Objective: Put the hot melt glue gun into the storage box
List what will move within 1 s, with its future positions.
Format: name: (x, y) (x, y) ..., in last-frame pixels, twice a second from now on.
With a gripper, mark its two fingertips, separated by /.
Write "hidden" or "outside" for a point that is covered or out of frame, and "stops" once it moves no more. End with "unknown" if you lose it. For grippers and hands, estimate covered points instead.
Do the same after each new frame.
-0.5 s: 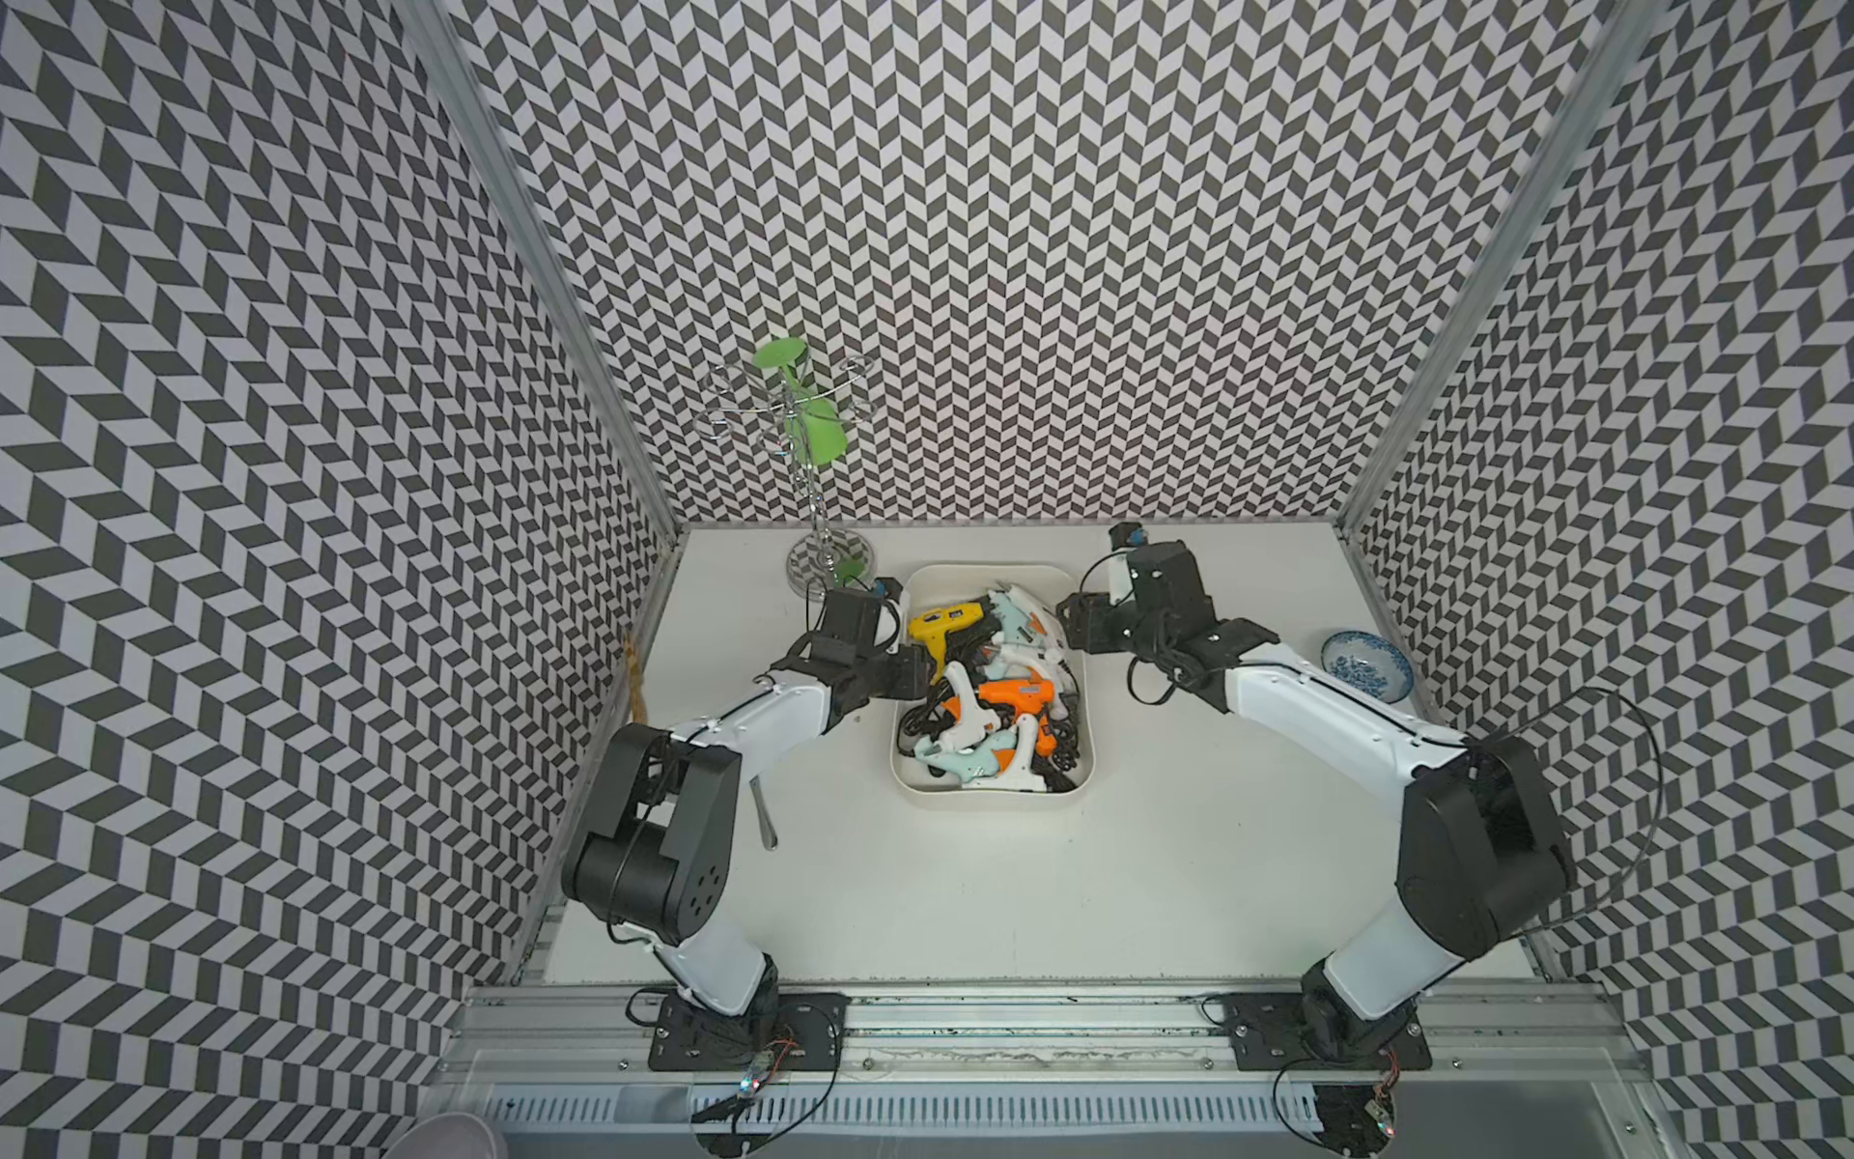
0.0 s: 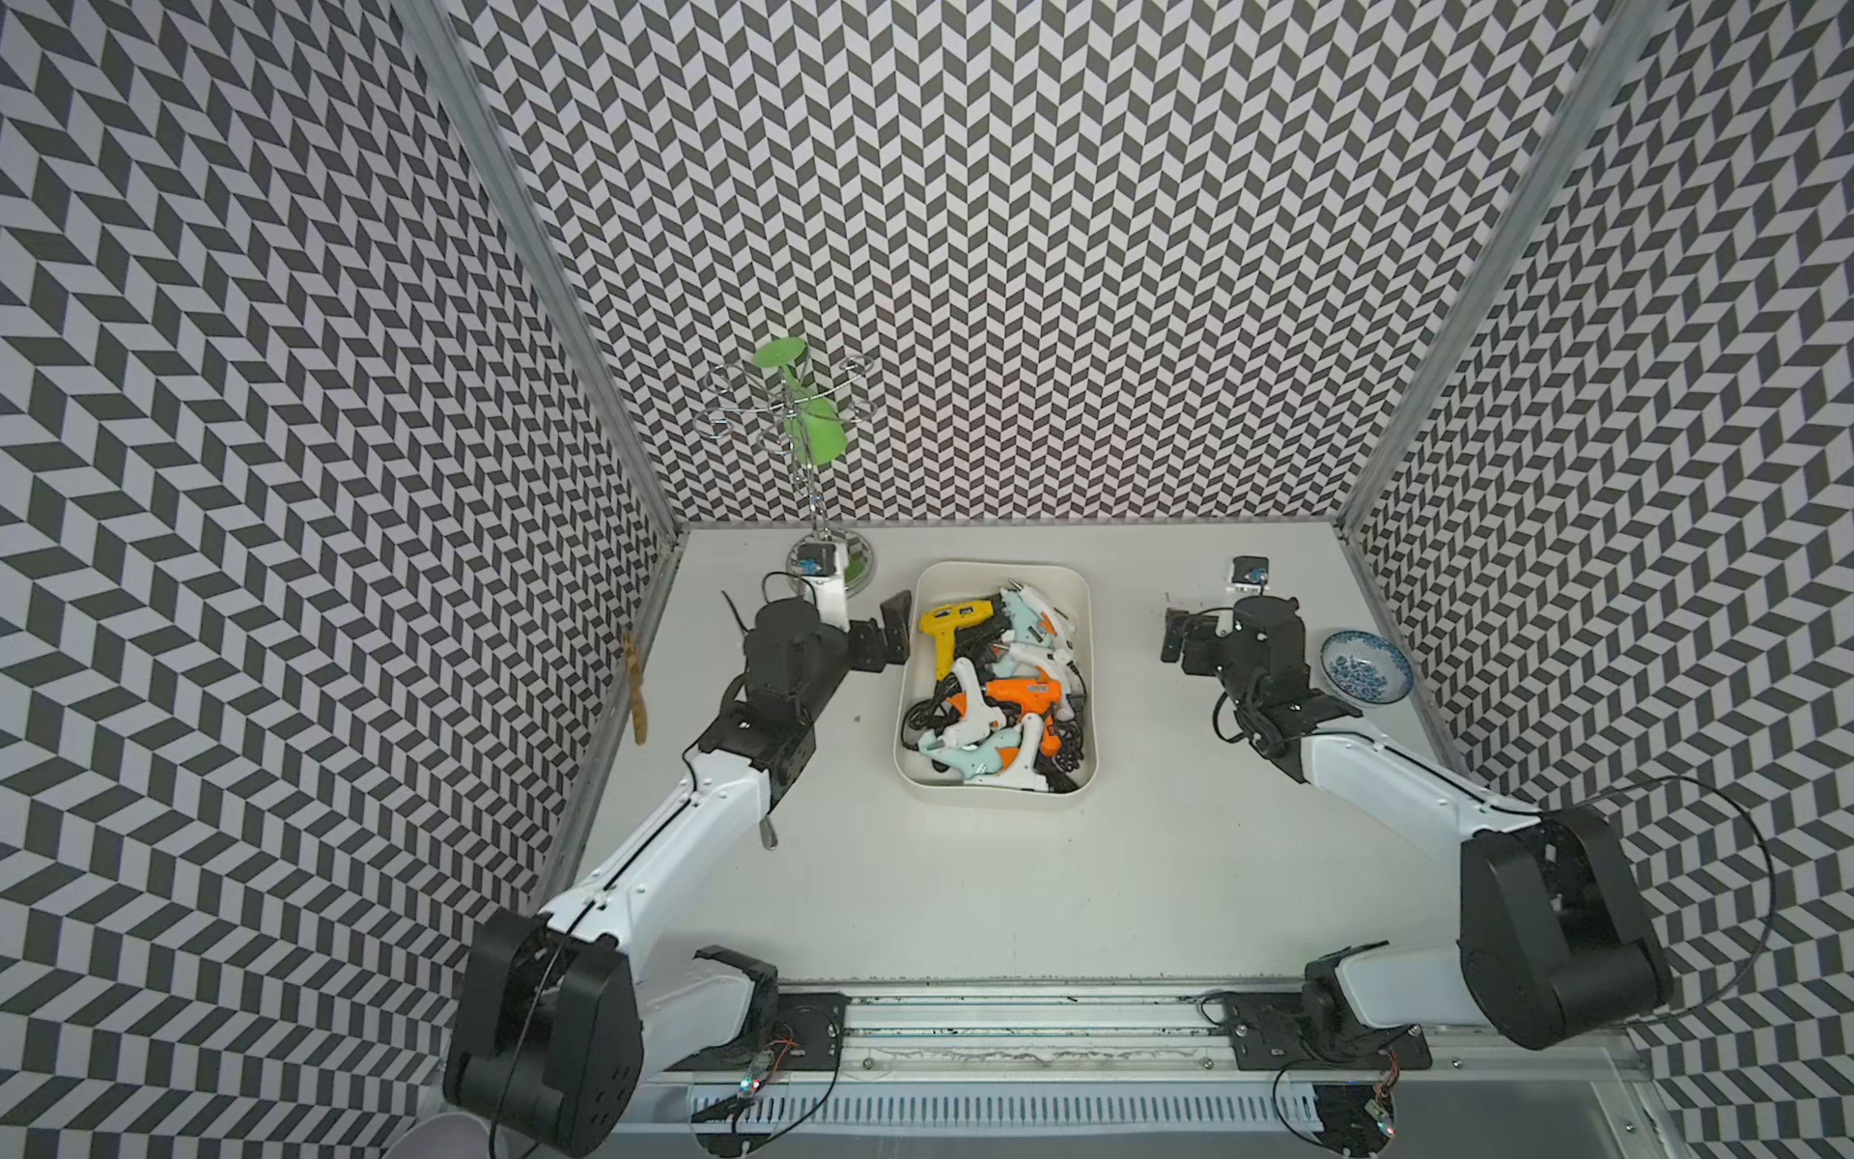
robot's left gripper: (833, 592)/(903, 595) (743, 676)/(814, 667) (745, 668)/(816, 664)
robot's right gripper: (1172, 612)/(1242, 618) (1219, 664)/(1290, 670) (1216, 658)/(1286, 656)

